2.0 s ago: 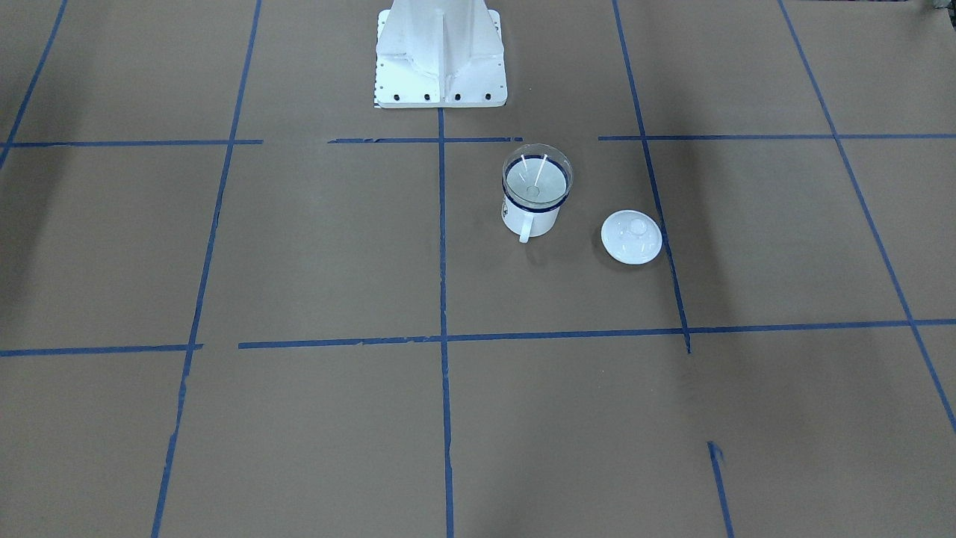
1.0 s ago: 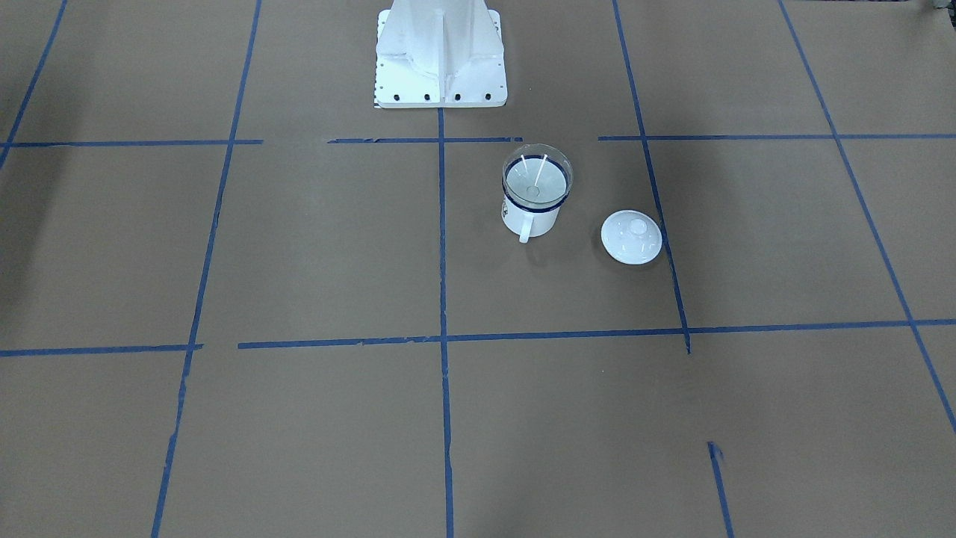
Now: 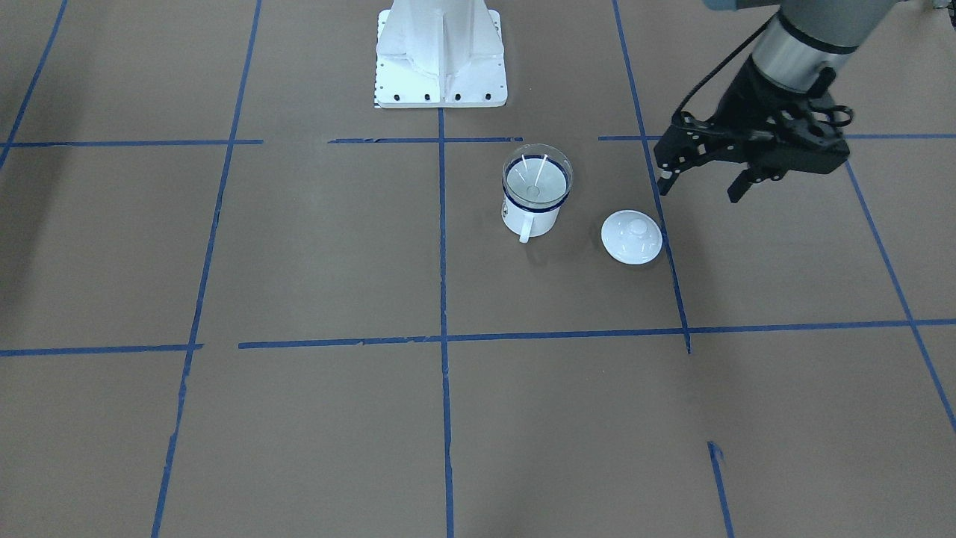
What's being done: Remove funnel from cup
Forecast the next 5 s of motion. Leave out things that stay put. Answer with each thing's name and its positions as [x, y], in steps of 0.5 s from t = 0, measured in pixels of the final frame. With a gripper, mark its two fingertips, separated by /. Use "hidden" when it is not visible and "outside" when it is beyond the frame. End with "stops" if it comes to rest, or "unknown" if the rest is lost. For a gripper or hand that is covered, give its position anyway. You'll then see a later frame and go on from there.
clear plastic funnel: [536, 179] [536, 179] [536, 179] [536, 179] [536, 179] [536, 179] [544, 176] [565, 166] [582, 191] [593, 260] [602, 311]
robot's left gripper: [722, 199]/[657, 191] [631, 183]/[569, 178] [576, 172]/[518, 172] [537, 169]/[485, 170] [527, 178]/[492, 179] [517, 180]/[501, 181] [511, 167]/[509, 167] [531, 148]/[529, 148] [549, 172]/[546, 172] [564, 249]/[562, 250] [602, 327]/[601, 328]

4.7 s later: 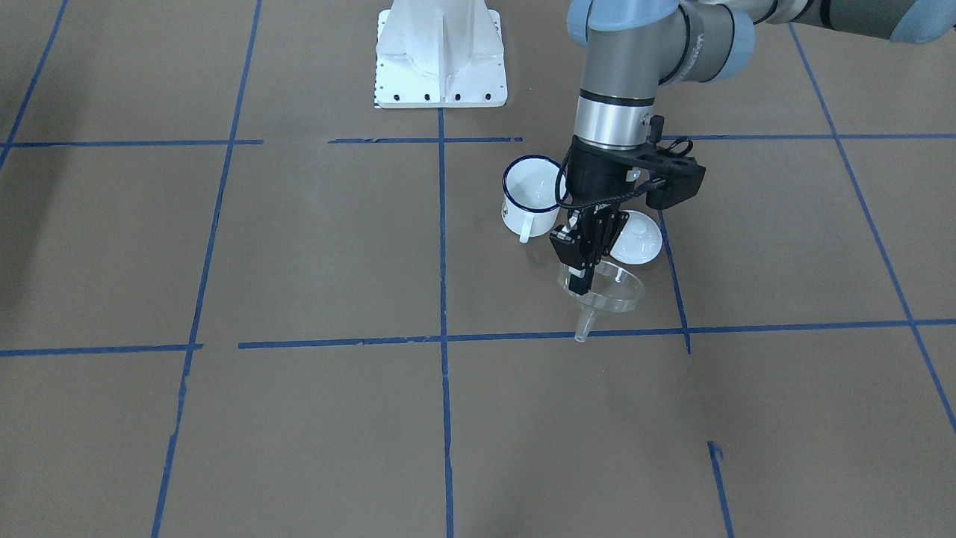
clear plastic funnel: [599, 294] [606, 328] [612, 361] [615, 379] stops
robot's left gripper: [580, 291]/[578, 292] [615, 360]/[615, 361] [615, 377]/[615, 378] [614, 380]/[614, 381] [617, 374]/[612, 385] [620, 353]/[602, 373] [637, 279]/[602, 293] [637, 235]/[588, 242] [664, 229]/[613, 232] [674, 234]/[625, 238] [671, 235]/[623, 240]

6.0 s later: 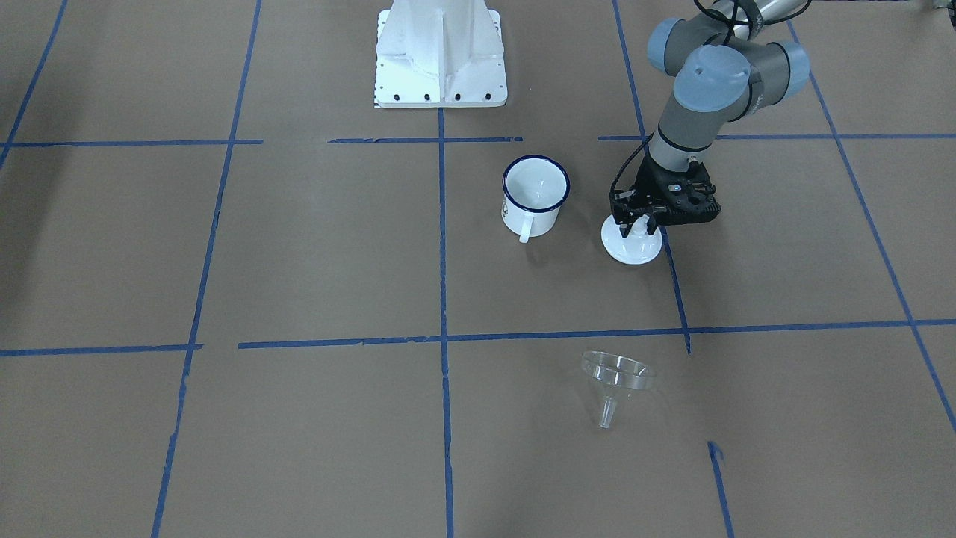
white round lid: [632, 236] [635, 217] [638, 197] [641, 178] [581, 174] [534, 173] [535, 177] stops
robot's left gripper: [649, 233]/[620, 235] [643, 230]/[625, 231] [666, 199]/[646, 201] [645, 164]/[623, 167] [566, 159]/[545, 163] [547, 167]/[527, 171] [548, 172]/[529, 176] stops

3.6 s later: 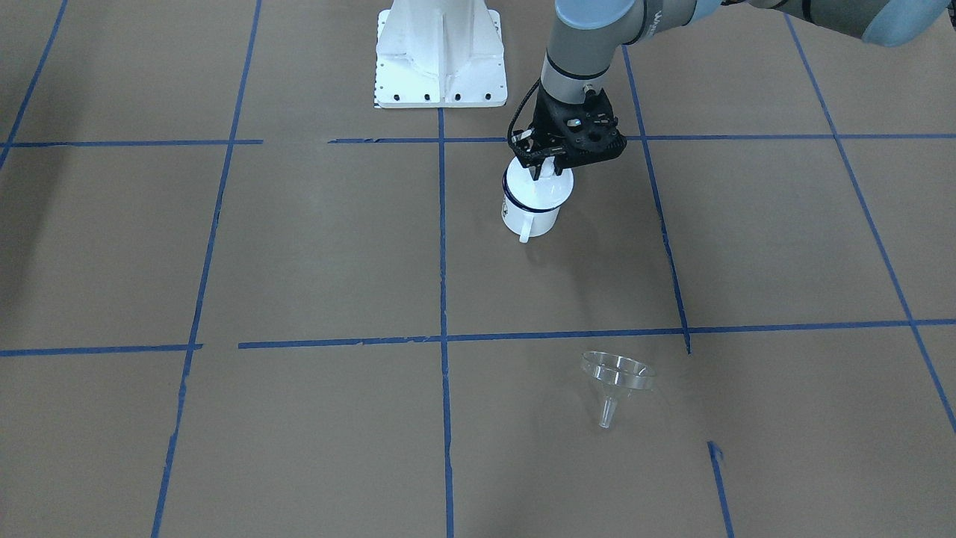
robot's left gripper: [554, 173]/[535, 177] [553, 173]/[533, 177] [553, 174]/[533, 178] [550, 174]/[530, 178] [550, 175]/[530, 178] [550, 174]/[531, 178] [552, 175]/[533, 179] [553, 175]/[533, 179] [562, 171]/[524, 179] [569, 165]/[517, 175] [587, 162]/[531, 165]

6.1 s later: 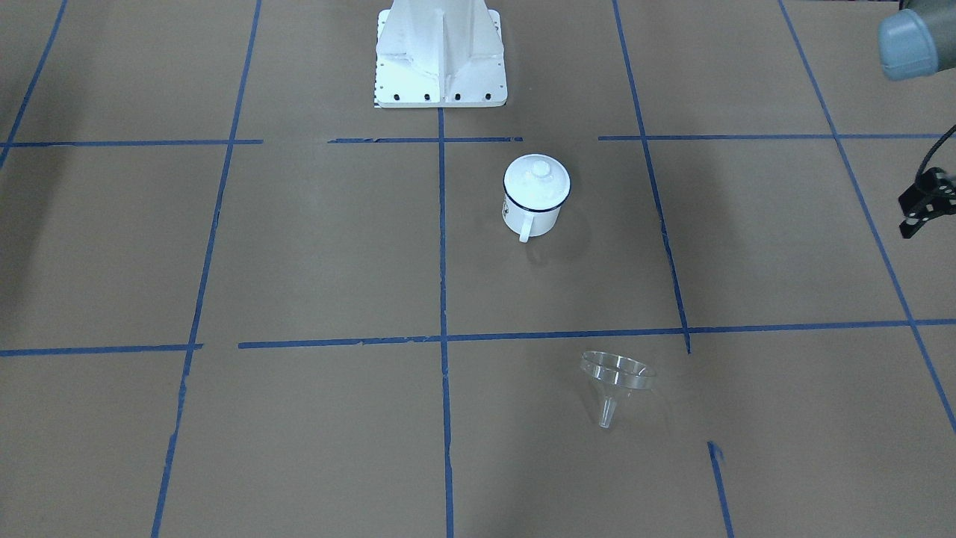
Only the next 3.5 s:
robot's left gripper: outside/[908, 233] outside outside outside stops

